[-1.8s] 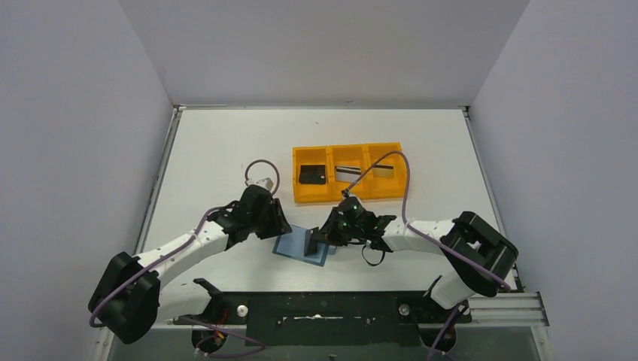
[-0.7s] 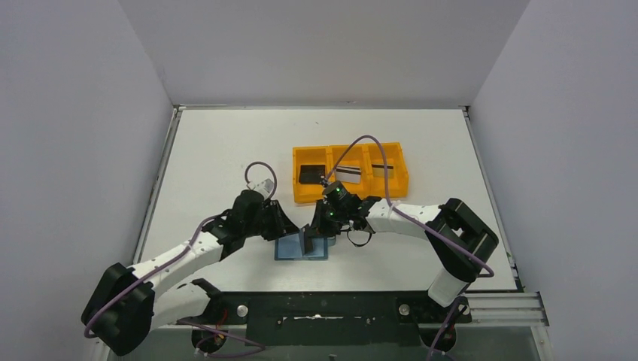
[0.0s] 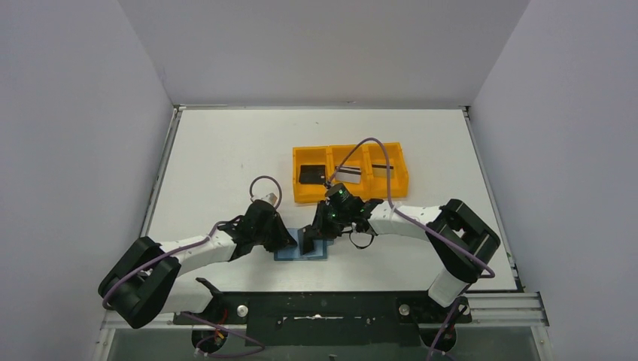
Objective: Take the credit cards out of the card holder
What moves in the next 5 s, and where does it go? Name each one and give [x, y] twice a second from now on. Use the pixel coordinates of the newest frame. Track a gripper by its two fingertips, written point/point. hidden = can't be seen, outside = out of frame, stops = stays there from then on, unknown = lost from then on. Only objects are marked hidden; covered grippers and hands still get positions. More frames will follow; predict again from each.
black credit card: [307, 239] [305, 239] [306, 239] [307, 239] [312, 237] [321, 228] [322, 221] hidden hidden hidden hidden
robot's left gripper: [296, 243]/[296, 243] [295, 243]/[295, 243] [294, 243]/[294, 243] [293, 243]/[293, 243] [291, 243]/[291, 243] [282, 229]/[292, 226] [247, 207]/[268, 197] [229, 211]/[252, 202] [223, 211]/[247, 202] [218, 211]/[242, 200] [216, 211]/[240, 200]
robot's right gripper: [308, 237]/[310, 237] [310, 239]/[311, 239] [311, 239]/[311, 239] [309, 237]/[312, 238] [316, 237]/[316, 237] [322, 228]/[322, 228] [325, 213]/[325, 213] [327, 184]/[327, 184] [310, 173]/[310, 173] stops

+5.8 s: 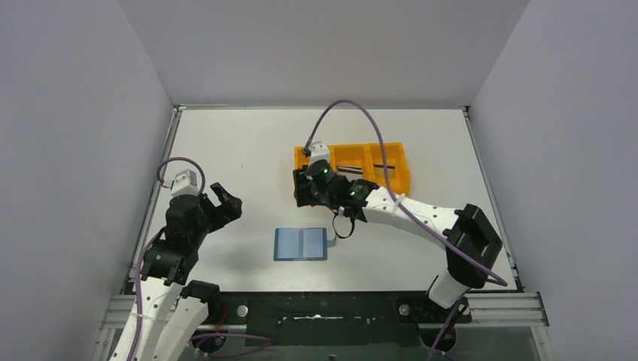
robot's right gripper: [295, 195]/[308, 191] [285, 237]/[303, 234] [278, 245]/[299, 241] [283, 243]/[298, 241] [289, 241]/[301, 240] [279, 236]/[302, 232] [287, 242]/[304, 240] [291, 240]/[301, 239] [290, 235]/[312, 233] [304, 237]/[328, 236] [305, 239]/[329, 239]

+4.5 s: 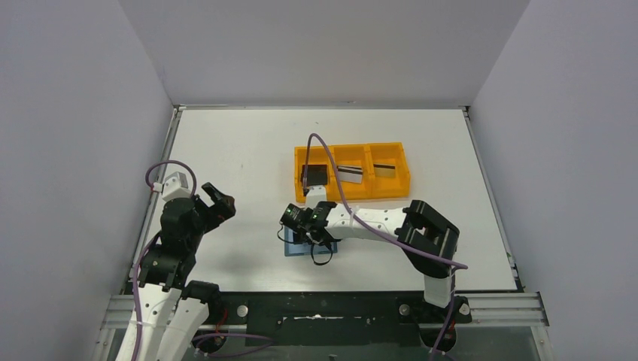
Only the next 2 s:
robot's left gripper: [208, 211]/[231, 198] [208, 211]/[232, 198] [209, 211]/[232, 198] [215, 209]/[240, 196] [189, 173]/[216, 155]
robot's right gripper: [304, 237]/[328, 236] [305, 239]/[329, 239] [309, 240]/[326, 240] [299, 222]/[325, 221] [376, 157]/[406, 165]

